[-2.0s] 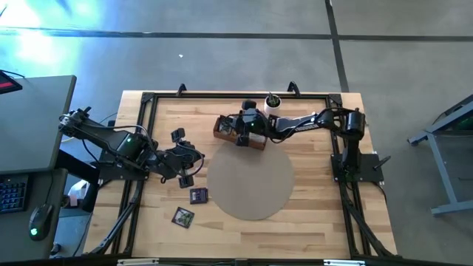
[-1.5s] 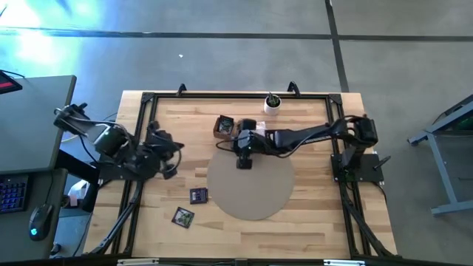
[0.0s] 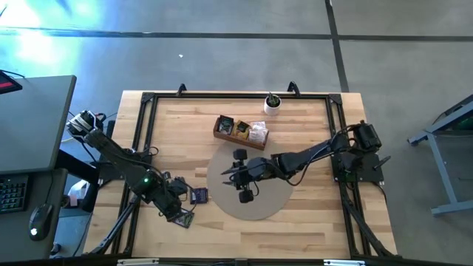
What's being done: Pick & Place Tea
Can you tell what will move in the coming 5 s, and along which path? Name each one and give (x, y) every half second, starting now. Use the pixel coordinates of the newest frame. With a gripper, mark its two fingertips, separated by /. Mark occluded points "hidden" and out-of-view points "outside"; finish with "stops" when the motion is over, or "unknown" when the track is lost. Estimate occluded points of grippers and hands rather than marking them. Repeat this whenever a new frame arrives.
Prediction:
green tea packet: (183, 217) (183, 217) hidden hidden hidden (186, 221) (207, 219) (220, 218) stops
robot's left gripper: (180, 200)/(180, 200) (179, 208)/(179, 211) (188, 211)/(186, 217) (192, 207)/(193, 214) (197, 207)/(200, 213) (188, 206)/(187, 213) (201, 218)/(202, 224) (217, 213)/(219, 219) (210, 211)/(210, 218) (211, 226)/(211, 227) (211, 225)/(211, 225)
robot's right gripper: (223, 182)/(222, 175) (221, 183)/(219, 176) (222, 184)/(220, 176) (222, 184)/(221, 176) (222, 184)/(221, 177) (222, 184)/(221, 177) (223, 184)/(222, 177) (235, 200)/(234, 193) (230, 206)/(231, 199) stops

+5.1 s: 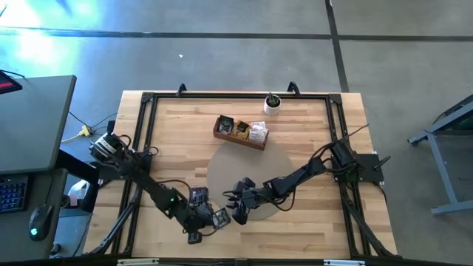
green tea packet: (220, 218) (221, 216) (221, 214) (222, 213) (223, 211) (224, 210) (225, 208) (225, 175) (226, 142) (226, 122) (226, 124)
robot's left gripper: (212, 225)/(212, 225) (218, 226)/(218, 226) (224, 220)/(224, 220) (223, 220)/(223, 220) (226, 215)/(226, 215) (227, 213)/(227, 213) (228, 214)/(228, 214) (221, 202)/(221, 202) (214, 198)/(214, 198) stops
robot's right gripper: (227, 206)/(229, 201) (227, 208)/(229, 203) (229, 209)/(231, 203) (229, 205)/(231, 199) (229, 207)/(231, 201) (229, 204)/(230, 200) (229, 200)/(229, 200) (225, 177)/(225, 177) (227, 119)/(227, 119) (230, 119)/(230, 119) (231, 119)/(231, 119)

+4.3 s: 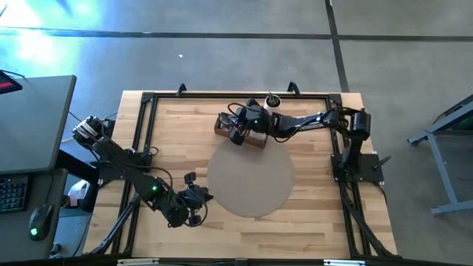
robot's left gripper: (213, 197)/(213, 197) (213, 196)/(213, 196) (213, 196)/(213, 196) (213, 196)/(213, 196) (213, 196)/(213, 196) (206, 197)/(206, 197) (194, 199)/(194, 199) (195, 197)/(195, 197) (204, 192)/(204, 199) (202, 190)/(203, 199) (202, 195)/(203, 197)
robot's right gripper: (229, 118)/(229, 118) (230, 123)/(230, 123) (229, 119)/(229, 119) (230, 122)/(230, 121) (228, 124)/(231, 118) (219, 159)/(220, 152) (221, 183)/(222, 175) (223, 183)/(223, 175) stops

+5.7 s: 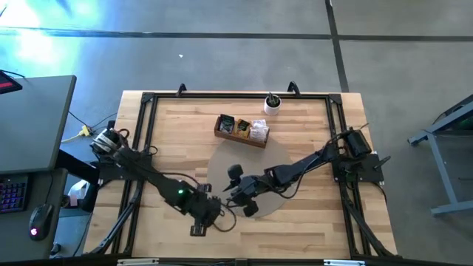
black tea packet: (217, 210) (207, 200) (220, 208) (221, 209) (222, 209) (223, 209) (224, 207) (224, 203) (224, 192) (226, 150) (226, 125)
robot's left gripper: (211, 214)/(211, 214) (207, 202)/(207, 202) (220, 210)/(219, 210) (224, 211)/(224, 211) (225, 209)/(225, 210) (227, 208)/(227, 208) (230, 202)/(229, 204) (229, 198)/(226, 206) (219, 205)/(215, 212) (206, 203)/(201, 212) (206, 200)/(202, 209)
robot's right gripper: (227, 199)/(224, 192) (238, 199)/(235, 191) (236, 202)/(233, 195) (232, 208)/(228, 201) (232, 209)/(228, 201) (233, 208)/(231, 207) (232, 208)/(232, 208) (230, 203)/(230, 203) (227, 189)/(227, 189) (224, 143)/(224, 143) (227, 123)/(227, 123)

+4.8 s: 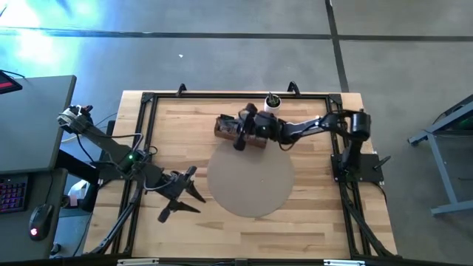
robot's left gripper: (205, 203)/(200, 212) (207, 198)/(203, 207) (207, 198)/(203, 207) (208, 195)/(204, 204) (209, 184)/(208, 193) (206, 174)/(206, 184) (178, 145)/(178, 153) (173, 142)/(173, 148) (174, 154)/(172, 162) (179, 154)/(177, 162) (181, 152)/(180, 160)
robot's right gripper: (226, 124)/(226, 124) (229, 121)/(229, 121) (229, 125)/(230, 124) (226, 125)/(228, 120) (236, 131)/(238, 125) (255, 141)/(256, 134) (281, 142)/(283, 136) (302, 145)/(302, 139) (304, 146)/(303, 141) (302, 144)/(303, 138) (304, 142)/(305, 135)

